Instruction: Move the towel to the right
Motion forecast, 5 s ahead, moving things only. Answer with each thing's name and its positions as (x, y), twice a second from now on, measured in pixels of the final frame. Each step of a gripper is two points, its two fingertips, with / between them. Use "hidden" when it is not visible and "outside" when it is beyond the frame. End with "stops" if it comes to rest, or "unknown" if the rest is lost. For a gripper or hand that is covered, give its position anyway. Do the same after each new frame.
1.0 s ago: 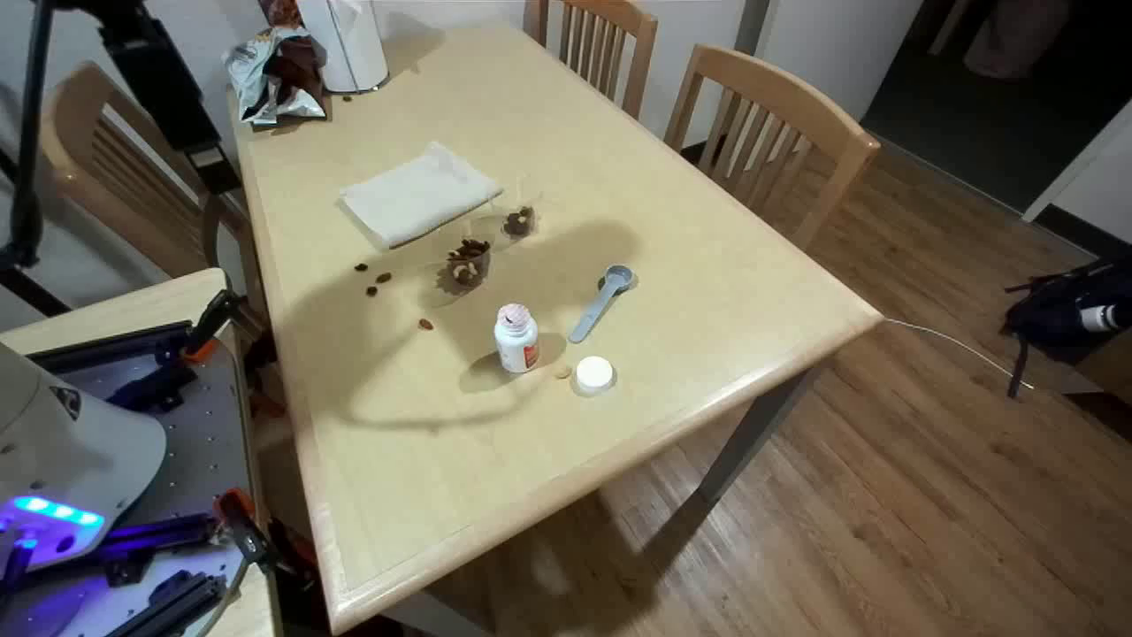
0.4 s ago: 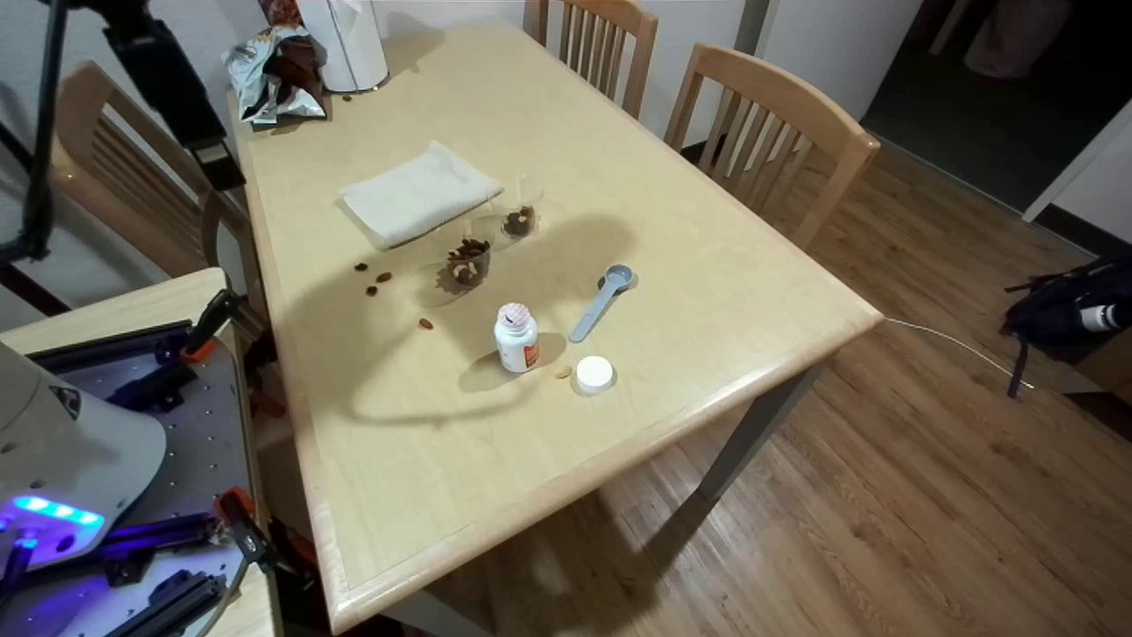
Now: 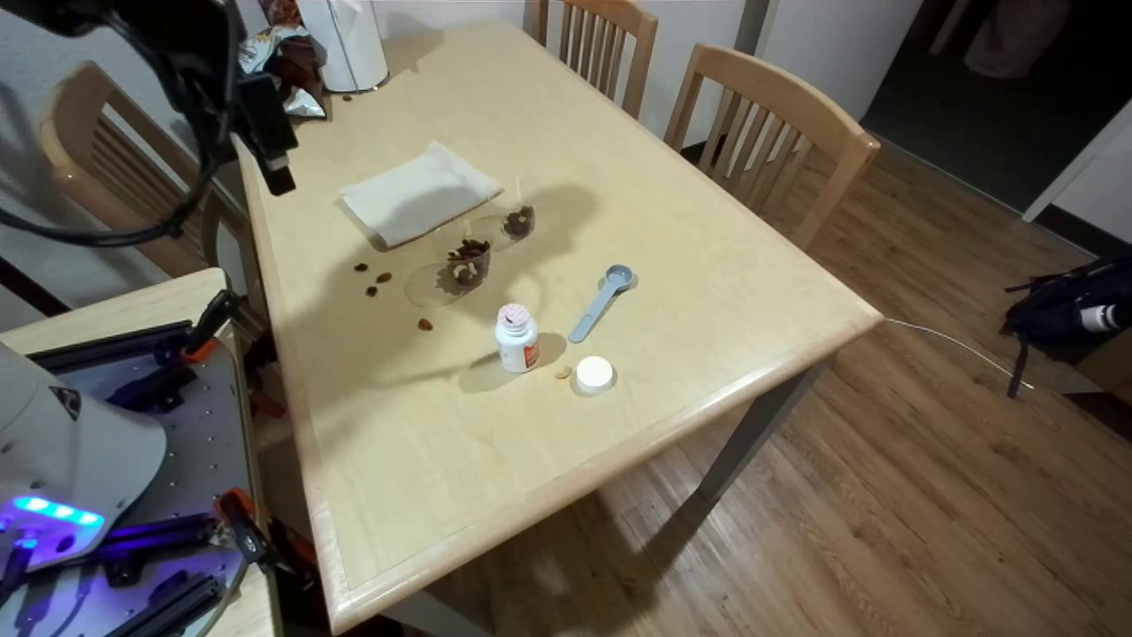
white folded towel: (419, 195) (419, 195) (419, 195) (419, 195) (419, 195) (419, 195) (419, 195) (419, 195) (416, 198) (404, 216) (387, 246)
gripper: (281, 192)/(231, 164) (336, 204)/(270, 192) (337, 194)/(268, 185) (381, 156)/(320, 153) (388, 176)/(331, 172) (401, 208)/(345, 201) (399, 217)/(341, 211) (406, 234)/(351, 234) (392, 243)/(363, 244) (363, 260)/(355, 259) (341, 293)/(333, 293)

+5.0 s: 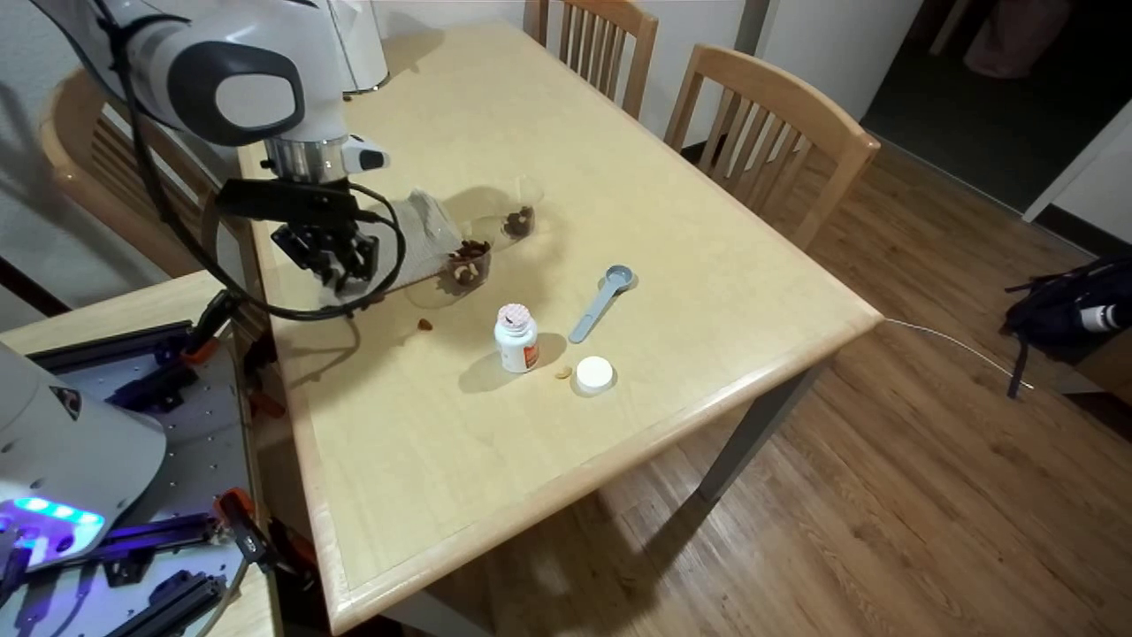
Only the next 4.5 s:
white folded towel: (387, 246) (383, 267) (382, 280) (380, 293) (377, 310) (386, 326) (394, 346) (394, 390) (393, 409) (393, 409)
clear cup of trail mix: (463, 258) (471, 262) (478, 266) (486, 271) (493, 278) (501, 284) stops
dark raisin: hidden (324, 324) (324, 324) hidden hidden hidden hidden hidden (318, 349) (318, 349)
gripper: (341, 293)/(333, 293) (361, 314)/(353, 313) (366, 321)/(357, 320) (361, 333)/(352, 332) (367, 345)/(359, 344) (371, 354)/(362, 353) (368, 376)/(360, 376) (364, 390)/(345, 388) (391, 356)/(343, 347) (410, 266)/(351, 255)

